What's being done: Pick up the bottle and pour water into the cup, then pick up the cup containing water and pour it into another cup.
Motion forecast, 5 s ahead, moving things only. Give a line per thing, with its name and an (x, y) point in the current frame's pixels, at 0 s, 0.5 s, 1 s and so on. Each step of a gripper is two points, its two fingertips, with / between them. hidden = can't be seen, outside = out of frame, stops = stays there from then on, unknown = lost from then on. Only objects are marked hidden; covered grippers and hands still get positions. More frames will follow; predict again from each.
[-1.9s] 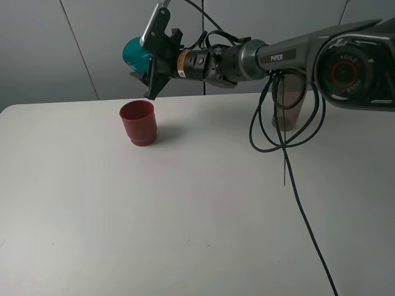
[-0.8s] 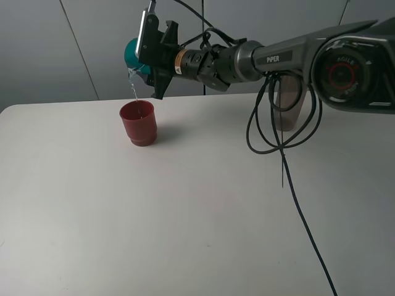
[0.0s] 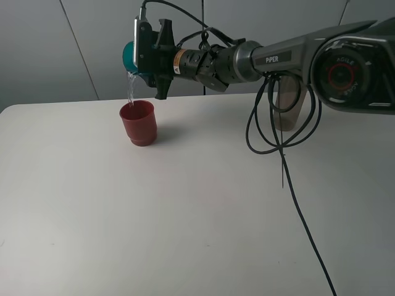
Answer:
teal translucent cup: (140, 59) (140, 58) (138, 57) (134, 54) (131, 50) (129, 47) (127, 44) (137, 35) (182, 48) (240, 87) (260, 123)
black robot gripper: (137, 73)/(138, 43) (138, 72)/(136, 43) (137, 72)/(133, 43) (135, 69)/(127, 40) (133, 66)/(123, 37) (130, 62)/(120, 33) (129, 60)/(118, 30) (132, 52)/(136, 20) (164, 60)/(189, 33) (216, 95)/(253, 75) (235, 129)/(274, 113)

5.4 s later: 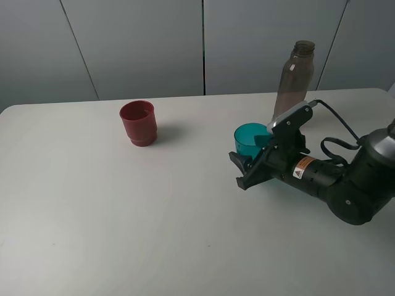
teal translucent cup: (251, 149) (248, 154) stops
black robot gripper: (230, 154)/(266, 138) (227, 159)/(263, 143) (220, 162)/(268, 139) (240, 173)/(286, 149) (277, 154)/(322, 129) (317, 115)/(362, 90) outside outside outside outside outside

